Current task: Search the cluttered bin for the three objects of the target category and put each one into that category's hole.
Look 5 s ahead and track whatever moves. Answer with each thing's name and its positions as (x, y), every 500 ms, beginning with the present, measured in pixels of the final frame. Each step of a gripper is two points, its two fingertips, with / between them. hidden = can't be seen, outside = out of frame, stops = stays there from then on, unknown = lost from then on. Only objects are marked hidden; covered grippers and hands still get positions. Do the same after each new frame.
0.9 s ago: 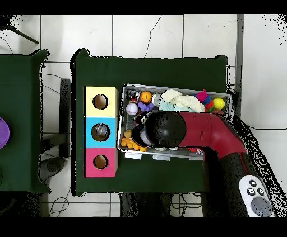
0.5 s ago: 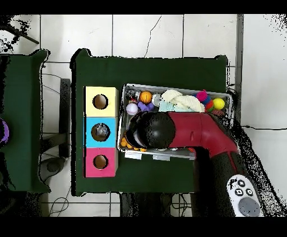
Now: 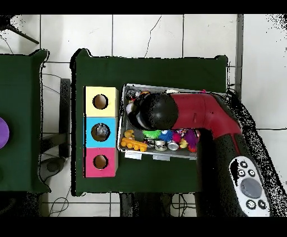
gripper: (152, 106)/(152, 106) (166, 88)/(166, 88) (178, 78)/(178, 78) (181, 70)/(181, 70) (175, 62)/(175, 62) (168, 61)/(168, 61) (172, 58)/(172, 58) (176, 57)/(176, 57) (174, 58)/(174, 58) (173, 60)/(173, 60) (177, 67)/(177, 67)

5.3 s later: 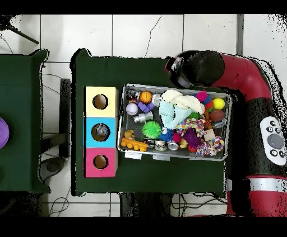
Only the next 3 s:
gripper: (178, 69)/(178, 69) (176, 73)/(176, 73) (174, 74)/(174, 74) (170, 76)/(170, 76) (166, 82)/(166, 82) (164, 87)/(164, 87) (168, 93)/(168, 93)

